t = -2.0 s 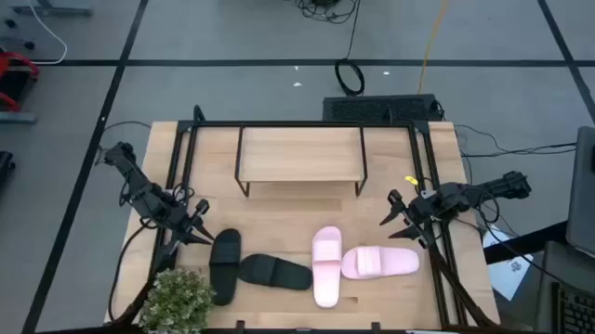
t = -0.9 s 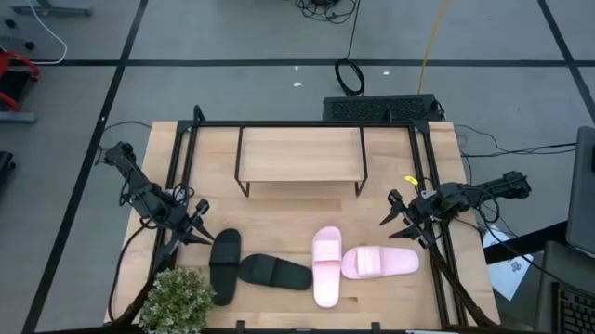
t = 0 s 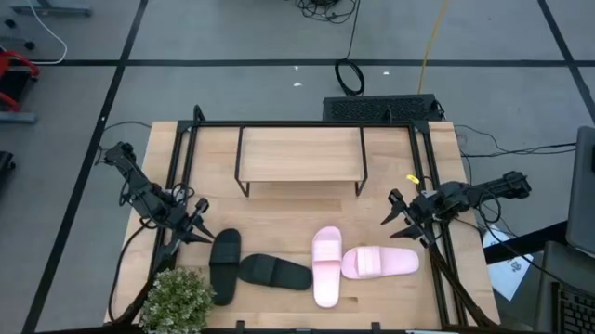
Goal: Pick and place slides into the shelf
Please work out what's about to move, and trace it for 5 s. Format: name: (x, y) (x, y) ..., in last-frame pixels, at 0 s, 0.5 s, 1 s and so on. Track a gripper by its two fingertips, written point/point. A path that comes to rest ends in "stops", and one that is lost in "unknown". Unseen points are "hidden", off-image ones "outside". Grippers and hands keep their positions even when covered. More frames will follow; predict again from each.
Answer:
robot's left gripper: (215, 240)/(213, 244) (205, 223)/(202, 227) (204, 221)/(202, 225) (206, 213)/(203, 217) (215, 212)/(214, 216) (236, 226)/(236, 231) (241, 263)/(241, 267) (234, 262)/(235, 266) (232, 260)/(233, 264) (232, 254)/(235, 266) (227, 260)/(232, 271)
robot's right gripper: (388, 239)/(379, 228) (414, 225)/(403, 213) (418, 221)/(408, 208) (416, 224)/(407, 209) (409, 225)/(402, 209) (397, 220)/(392, 204) (394, 222)/(388, 206) stops

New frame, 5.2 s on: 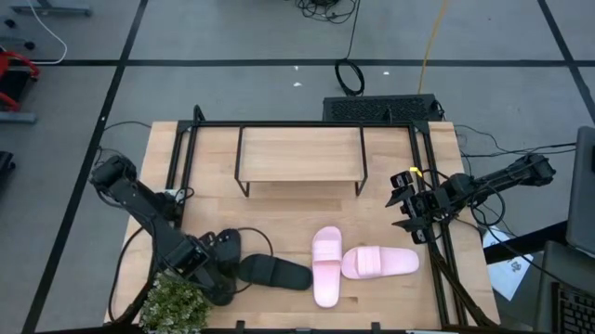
black slide sandal: (224, 267) (224, 267) (224, 267) (224, 267) (224, 267) (224, 267) (224, 266) (224, 266) (225, 264) (225, 262) (233, 255)
robot's left gripper: (228, 260)/(233, 272) (223, 260)/(226, 272) (223, 254)/(226, 266) (222, 252)/(225, 264) (225, 252)/(228, 263) (223, 248)/(226, 259) (226, 249)/(229, 260) (224, 247)/(227, 258) (220, 241)/(223, 251) (222, 244)/(222, 245) (230, 238)/(230, 238)

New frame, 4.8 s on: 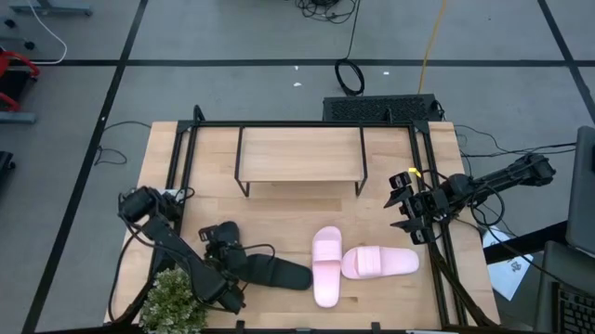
black slide sandal: (225, 261) (245, 247) (275, 189) (268, 174) (260, 159) (259, 155) (260, 155) (258, 152) (258, 153) (249, 153) (251, 154)
robot's left gripper: (222, 240)/(222, 240) (247, 225)/(247, 225) (274, 170)/(274, 170) (260, 131)/(260, 131) (255, 138)/(255, 138) (258, 140)/(258, 140) (260, 138)/(260, 138) (257, 135)/(257, 135) (257, 136)/(257, 136) (245, 138)/(245, 138) (250, 140)/(250, 140)

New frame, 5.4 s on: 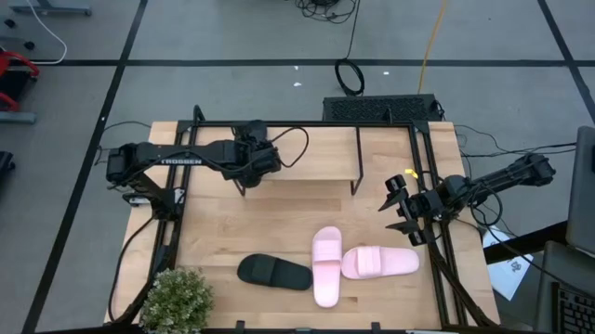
robot's left gripper: (252, 141)/(253, 143) (252, 140)/(253, 145) (252, 139)/(254, 148) (252, 139)/(254, 149) (254, 141)/(256, 152) (254, 142)/(257, 153) (259, 145)/(262, 156) (255, 144)/(259, 155) (257, 139)/(261, 150) (259, 142)/(263, 153) (259, 143)/(263, 155)

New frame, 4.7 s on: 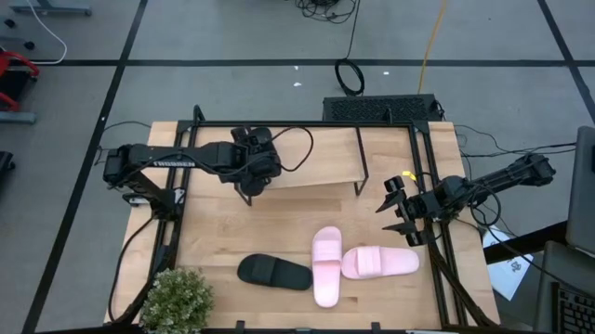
robot's left gripper: (258, 142)/(262, 153) (269, 161)/(272, 174) (262, 209)/(265, 224) (247, 211)/(250, 224) (237, 225)/(239, 239) stops
robot's right gripper: (383, 228)/(376, 213) (382, 228)/(376, 213) (380, 250)/(371, 236) (316, 284)/(309, 271) (287, 292)/(281, 279) (276, 280)/(272, 269) (275, 280)/(270, 269) (271, 272)/(267, 261) (273, 271)/(268, 259) (270, 268)/(268, 263) (270, 262)/(270, 262)

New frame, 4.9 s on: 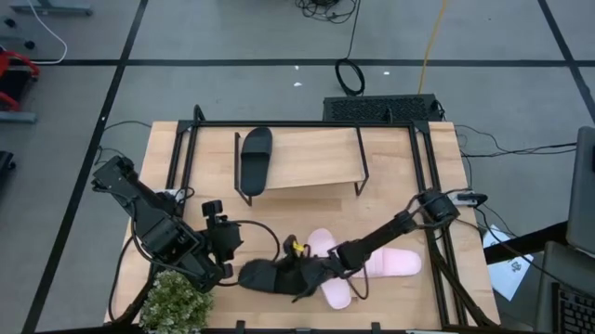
black slide sandal: (276, 277) (284, 233) (292, 188) (293, 162) (297, 147) (297, 149) (297, 154) (287, 164) (306, 120) (295, 105) (282, 133)
robot's right gripper: (270, 265)/(270, 265) (296, 211)/(296, 211) (310, 167)/(310, 167) (309, 152)/(309, 152) (312, 138)/(312, 138) (311, 141)/(311, 141) (310, 145)/(310, 145) (305, 148)/(305, 147) (324, 105)/(324, 105) (331, 80)/(332, 80) (289, 120)/(290, 119)

